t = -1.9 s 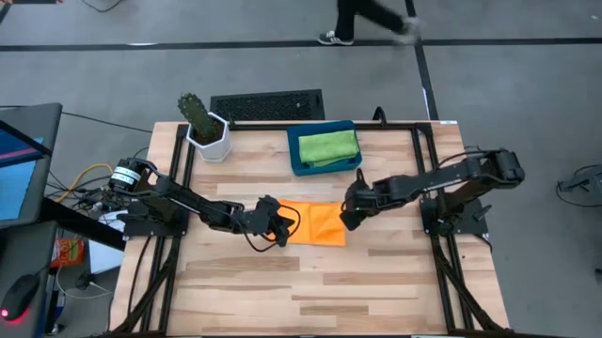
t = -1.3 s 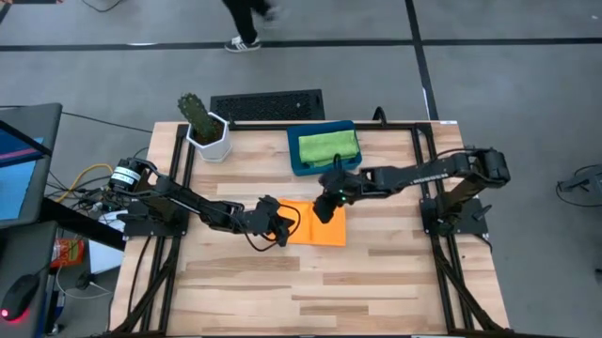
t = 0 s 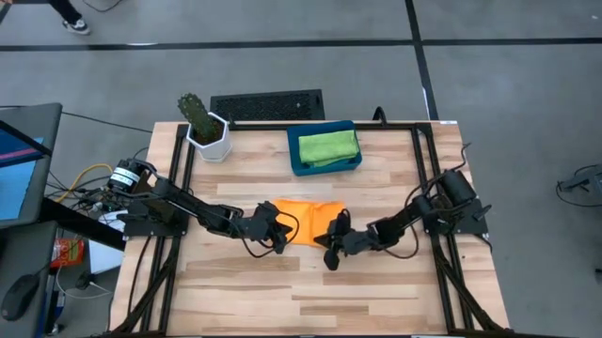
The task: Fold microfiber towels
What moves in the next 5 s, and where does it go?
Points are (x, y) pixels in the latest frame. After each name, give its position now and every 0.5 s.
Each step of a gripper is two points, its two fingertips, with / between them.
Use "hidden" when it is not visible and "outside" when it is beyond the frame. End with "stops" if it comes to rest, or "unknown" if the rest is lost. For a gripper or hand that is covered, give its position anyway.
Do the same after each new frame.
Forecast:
orange microfiber towel: (308, 223) (307, 223) (307, 222) (307, 222) (306, 222) (306, 222) (306, 222) (306, 222) (304, 223) (298, 226) (295, 227)
robot's left gripper: (292, 230)/(292, 230) (292, 230)/(292, 230) (291, 229)/(291, 229) (291, 229)/(291, 229) (290, 230)/(290, 230) (277, 229)/(277, 229) (276, 234)/(276, 234) (268, 232)/(268, 232) (264, 241)/(264, 241) (253, 236)/(256, 237) (262, 239)/(266, 239)
robot's right gripper: (314, 239)/(314, 239) (308, 238)/(308, 237) (308, 236)/(308, 235) (314, 207)/(315, 206) (313, 205)/(313, 204) (314, 221)/(314, 221) (309, 239)/(309, 239) (304, 238)/(304, 237) (304, 238)/(304, 236) (306, 237)/(306, 235) (331, 219)/(331, 216)

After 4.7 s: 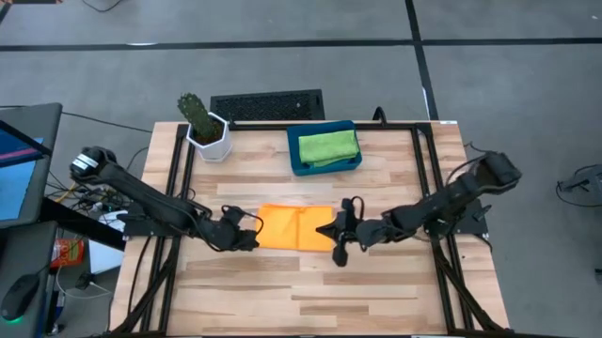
robot's right gripper: (315, 230)/(315, 229) (338, 215)/(340, 210) (338, 222)/(341, 213) (338, 222)/(341, 214) (338, 222)/(341, 214) (338, 222)/(341, 214) (338, 222)/(341, 214) (338, 220)/(341, 212) (326, 225)/(328, 219) (308, 244)/(308, 243) (297, 247)/(297, 246)

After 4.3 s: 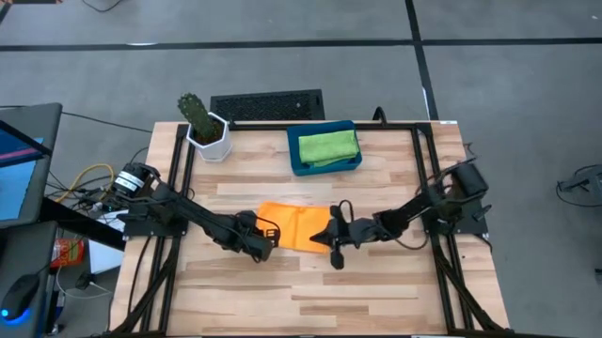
orange microfiber towel: (293, 227) (293, 228) (293, 229) (296, 228) (302, 227) (304, 226) (305, 226) (305, 226) (306, 226) (306, 229) (307, 231)
robot's left gripper: (261, 239)/(262, 239) (260, 245)/(260, 245) (259, 248)/(260, 248) (260, 238)/(260, 238) (289, 233)/(289, 233) (296, 235)/(296, 235) (295, 235)/(295, 235) (296, 233)/(296, 233) (305, 241)/(305, 241) (310, 246)/(310, 246) (317, 248)/(317, 248)
robot's right gripper: (310, 239)/(310, 238) (299, 249)/(299, 249) (298, 248)/(298, 247) (299, 246)/(299, 245) (295, 245)/(295, 245) (291, 244)/(291, 243) (289, 242)/(289, 239) (312, 235)/(312, 231) (316, 233)/(317, 229) stops

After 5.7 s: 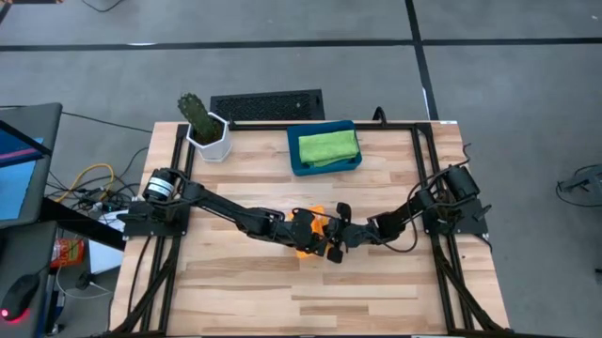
orange microfiber towel: (308, 232) (308, 232) (309, 232) (309, 232) (309, 232) (309, 232) (312, 229) (318, 226) stops
robot's left gripper: (322, 244)/(325, 245) (324, 245)/(331, 248) (311, 225)/(318, 229) (291, 226)/(299, 232) (287, 223)/(294, 230) (286, 224)/(293, 231) (291, 220)/(299, 228) (300, 224)/(308, 231) (302, 223)/(309, 230) stops
robot's right gripper: (317, 232)/(317, 228) (317, 230)/(318, 227) (332, 228)/(333, 225) (309, 235)/(309, 231) (326, 229)/(328, 226) (308, 230)/(310, 226) (302, 251)/(303, 247) (309, 246)/(310, 242) (329, 219)/(330, 216) (327, 213)/(328, 210) (327, 223)/(328, 220)

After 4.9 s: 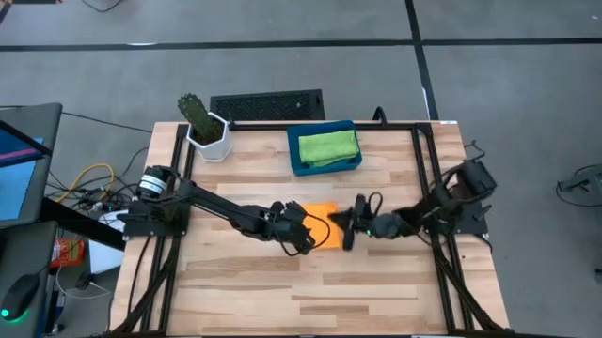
orange microfiber towel: (321, 225) (321, 226) (321, 226) (321, 226) (320, 226) (313, 208) (301, 179) (306, 165) (315, 154) (323, 146) (323, 146)
robot's left gripper: (304, 222)/(310, 230) (304, 216)/(311, 224) (291, 203)/(296, 212) (280, 207)/(284, 216) (267, 196)/(272, 205) (263, 197)/(267, 206) (242, 187)/(245, 196) (235, 186)/(239, 194) (235, 181)/(239, 189) (235, 180)/(239, 188) (234, 175)/(239, 182)
robot's right gripper: (327, 216)/(328, 213) (330, 242)/(332, 240) (334, 212)/(335, 207) (328, 206)/(327, 190) (319, 217)/(318, 201) (321, 219)/(321, 217) (302, 184)/(302, 183) (315, 132)/(316, 132) (330, 136)/(331, 136) (337, 143)/(347, 138) (317, 128)/(323, 122)

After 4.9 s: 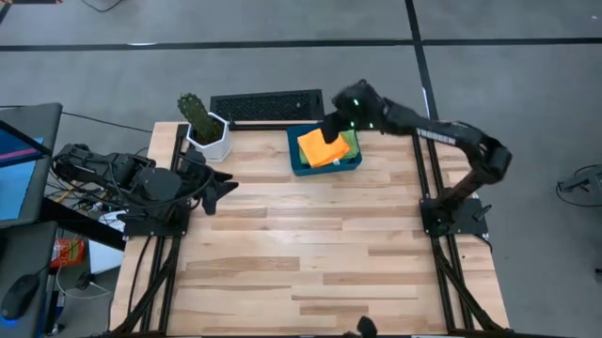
robot's left gripper: (234, 177)/(239, 185) (231, 165)/(238, 172) (238, 172)/(245, 178) (240, 161)/(250, 169) (234, 192)/(236, 201) (231, 197)/(231, 204) stops
robot's right gripper: (318, 122)/(325, 116) (332, 146)/(335, 144) (342, 118)/(344, 114) (410, 148)/(410, 143) (380, 188)/(379, 184) (374, 186)/(374, 182) (373, 195)/(373, 191) stops

